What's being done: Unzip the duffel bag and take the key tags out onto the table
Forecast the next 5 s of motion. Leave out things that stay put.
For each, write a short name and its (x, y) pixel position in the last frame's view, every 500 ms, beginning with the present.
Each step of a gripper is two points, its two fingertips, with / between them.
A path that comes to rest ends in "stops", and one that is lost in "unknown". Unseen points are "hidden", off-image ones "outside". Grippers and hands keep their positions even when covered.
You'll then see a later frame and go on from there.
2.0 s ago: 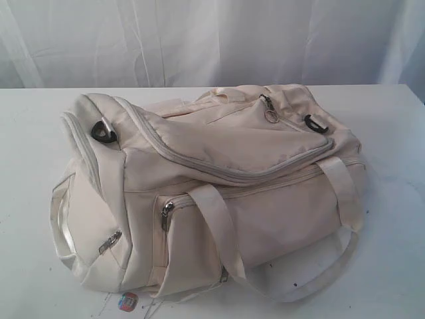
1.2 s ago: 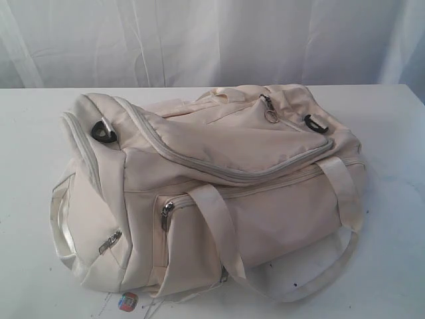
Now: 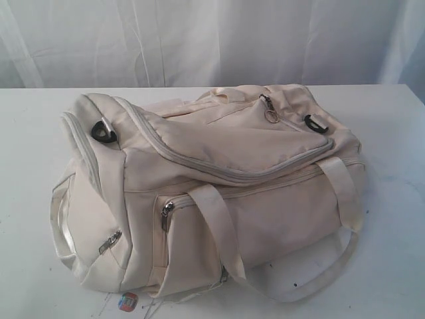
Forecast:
robot's left gripper: outside outside outside outside (85, 99)/(87, 101) (107, 149)/(109, 151) (109, 183)/(111, 185) (113, 183)/(115, 184) stops
robot's right gripper: outside outside outside outside (320, 74)/(320, 74) (273, 85)/(274, 85) (256, 99)/(285, 93) (255, 118)/(283, 115) (254, 115)/(278, 114) (256, 123)/(274, 123) (269, 117)/(271, 117)

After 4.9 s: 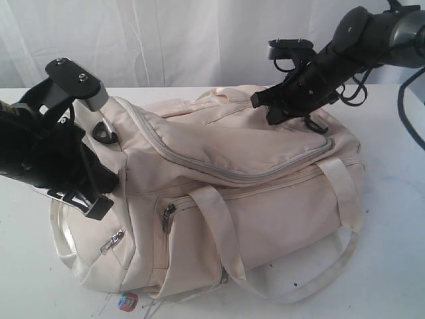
robot's left gripper: (113, 182)/(115, 184) (114, 182)/(116, 184) (114, 182)/(116, 184) (107, 172)/(110, 174) (108, 92)/(110, 93) (170, 78)/(172, 78) (231, 86)/(232, 86) (263, 89)/(281, 108) (248, 99)/(267, 119) (258, 97)/(260, 99) (258, 96)/(260, 97)
robot's right gripper: (267, 122)/(270, 122) (282, 108)/(283, 108) (299, 117)/(300, 116) (304, 110)/(305, 110) (308, 114)/(309, 114) (311, 117)/(312, 117) (311, 116)/(311, 115) (309, 115)/(310, 114) (310, 115)/(311, 114) (310, 113)/(311, 112) (325, 127)/(325, 126)

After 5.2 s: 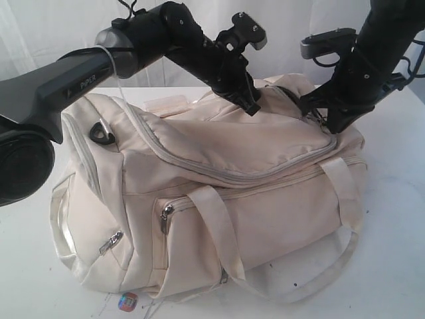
robot's left gripper: (258, 96)/(260, 97) (257, 94)/(259, 96) (256, 92)/(257, 93) (255, 91)/(257, 92) (255, 91)/(257, 92) (255, 91)/(257, 92) (255, 91)/(257, 93) (247, 83)/(267, 98) (248, 69)/(259, 76) (259, 102)/(261, 103) (318, 147)/(320, 150)
robot's right gripper: (332, 131)/(333, 130) (339, 138)/(339, 137) (345, 120)/(346, 120) (355, 125)/(356, 125) (367, 152)/(368, 151) (356, 180)/(357, 180) (327, 194)/(328, 194) (287, 200)/(313, 197) (342, 156)/(371, 147) (353, 135)/(384, 126) (408, 127)/outside

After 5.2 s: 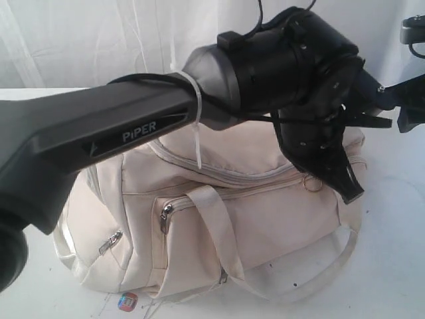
robot's left gripper: (309, 160)/(311, 163) (315, 166)/(322, 170) (300, 170)/(341, 193) (299, 175)/(339, 200) (305, 180)/(330, 195) (295, 163)/(319, 180) (287, 162)/(310, 180) (287, 162)/(311, 180) (289, 159)/(312, 177) (293, 149)/(317, 168) (286, 155)/(309, 174)
robot's right gripper: (400, 128)/outside (385, 130)/(420, 129) (384, 130)/(419, 130) (384, 131)/(419, 131) (384, 131)/(419, 131) (377, 131)/(411, 131) (376, 124)/(408, 124) (379, 101)/(379, 101) (335, 104)/(346, 124) (311, 127)/(323, 144) (318, 136)/(319, 138)

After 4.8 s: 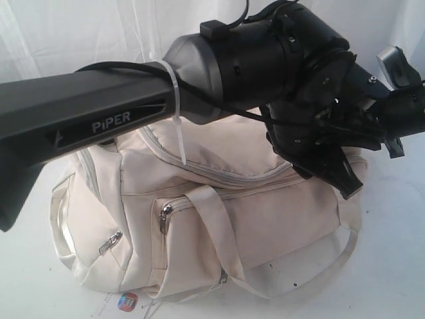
robot's left gripper: (293, 150)/(317, 169) (281, 170)/(283, 172) (296, 177)/(299, 179) (294, 180)/(324, 203) (293, 179)/(322, 202) (303, 176)/(314, 183) (297, 183)/(300, 186) (271, 180)/(275, 184) (265, 176)/(268, 179) (265, 171)/(268, 175) (248, 170)/(251, 174)

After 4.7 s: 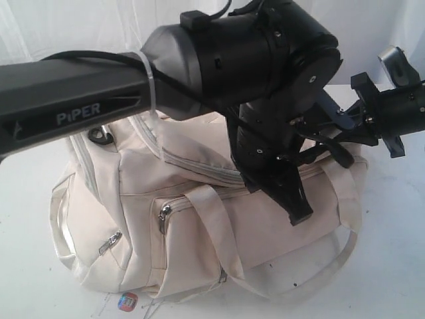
robot's left gripper: (255, 181)/(258, 184) (238, 168)/(241, 172) (194, 162)/(197, 166) (143, 154)/(147, 158) (81, 146)/(85, 150) (75, 141)/(78, 145) (93, 153)/(97, 157) (112, 158)/(116, 162) (116, 156)/(120, 160) (130, 161)/(134, 165) (135, 160)/(138, 164)
robot's right gripper: (319, 134)/(320, 135) (321, 133)/(322, 134) (321, 133)/(322, 134) (321, 133)/(322, 134) (320, 132)/(321, 133) (318, 130)/(319, 132) (315, 104)/(327, 123) (326, 122)/(342, 137) (351, 70)/(358, 77) (279, 82)/(279, 82) (240, 147)/(242, 135)

